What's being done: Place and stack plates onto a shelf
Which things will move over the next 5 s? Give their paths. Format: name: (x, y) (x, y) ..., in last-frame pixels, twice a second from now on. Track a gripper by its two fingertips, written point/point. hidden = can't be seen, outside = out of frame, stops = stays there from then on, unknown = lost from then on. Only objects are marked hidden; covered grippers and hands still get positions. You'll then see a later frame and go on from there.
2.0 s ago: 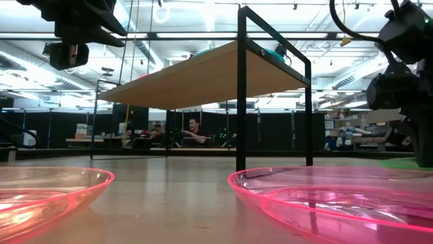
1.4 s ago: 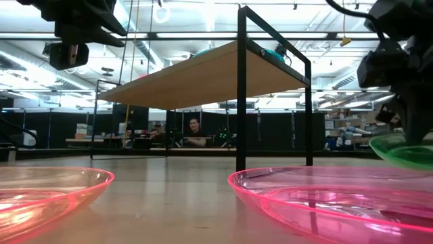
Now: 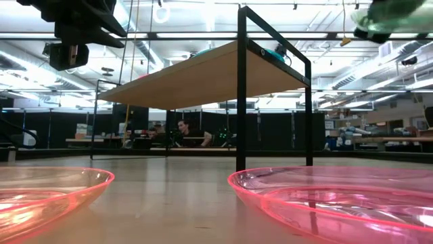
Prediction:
green translucent plate: (396, 16) (401, 1) hidden hidden (245, 25) (233, 44) (235, 51) (236, 54) stops
robot's right gripper: (391, 32)/(390, 32) outside outside outside (250, 35)/(250, 35) (246, 52)/(247, 52) (250, 59)/(251, 59) (250, 59)/(251, 60) (250, 59)/(251, 61) (249, 55)/(252, 64) (248, 54)/(252, 65)

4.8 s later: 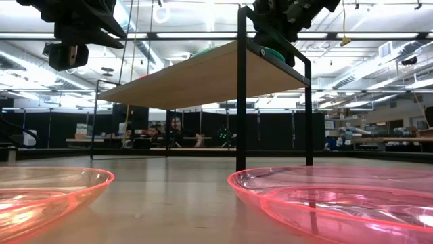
orange translucent plate: (45, 199) (45, 199) (45, 199) (45, 199) (45, 199) (45, 199) (47, 200) (52, 203) (52, 203) (55, 136) (64, 33)
robot's left gripper: (122, 47)/(124, 37) (126, 18)/(126, 5) (38, 34)/(35, 15) outside outside outside outside outside outside outside outside

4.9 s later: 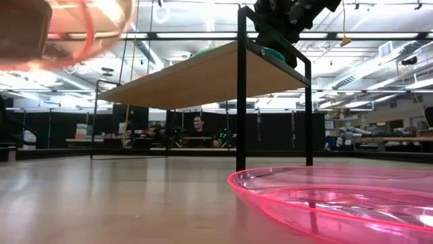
orange translucent plate: (64, 33) hidden hidden (154, 4) (153, 9) (152, 13) (152, 21) (157, 42) (161, 63) (163, 74) (163, 77)
robot's left gripper: outside outside outside (120, 5)/(120, 4) (141, 24)/(141, 23) (138, 15)/(139, 15) (121, 38)/(121, 37) (136, 63)/(137, 62) (144, 75)/(144, 75) (144, 80)/(146, 78) (143, 80)/(146, 78)

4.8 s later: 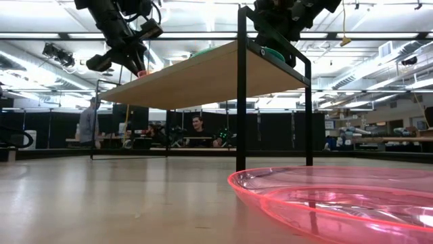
robot's left gripper: (143, 80)/(146, 78) (142, 80)/(147, 77) (140, 80)/(149, 73) (140, 68)/(148, 60) (133, 42)/(139, 32) (142, 13)/outside (143, 6)/outside stops
robot's right gripper: (252, 51)/(255, 64) (252, 51)/(255, 64) (252, 51)/(255, 64) (252, 51)/(255, 64) (277, 21)/(277, 35) outside outside outside/(407, 16) outside/(423, 97) (428, 107)/(416, 122) outside/(420, 157)

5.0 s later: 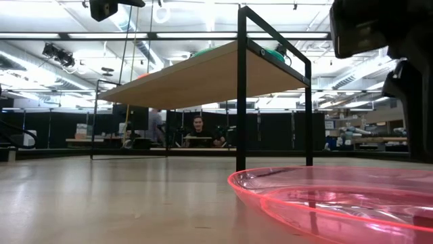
pink translucent plate: (345, 203) (345, 203) (347, 202) (356, 198) (372, 189) (384, 152) (393, 96) (401, 41) hidden hidden hidden
robot's right gripper: outside/(420, 157) outside/(427, 190) outside/(426, 190) outside/(432, 190) outside outside outside outside outside outside outside

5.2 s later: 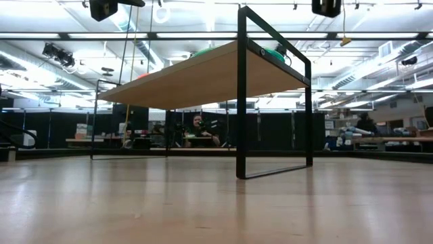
pink translucent plate: hidden hidden (269, 5) (257, 19) (245, 32) (233, 46) (233, 49) (233, 51) (234, 52) stops
robot's left gripper: (144, 5)/outside (147, 21)/(148, 9) (157, 30)/(158, 19) stops
robot's right gripper: outside outside (269, 12)/(269, 12) (256, 39)/(256, 39) (251, 57)/(251, 57) (254, 61)/(254, 61) (253, 60)/(254, 62) (253, 60)/(254, 62) (253, 59)/(254, 63) (251, 55)/(256, 67) (251, 54)/(256, 68)

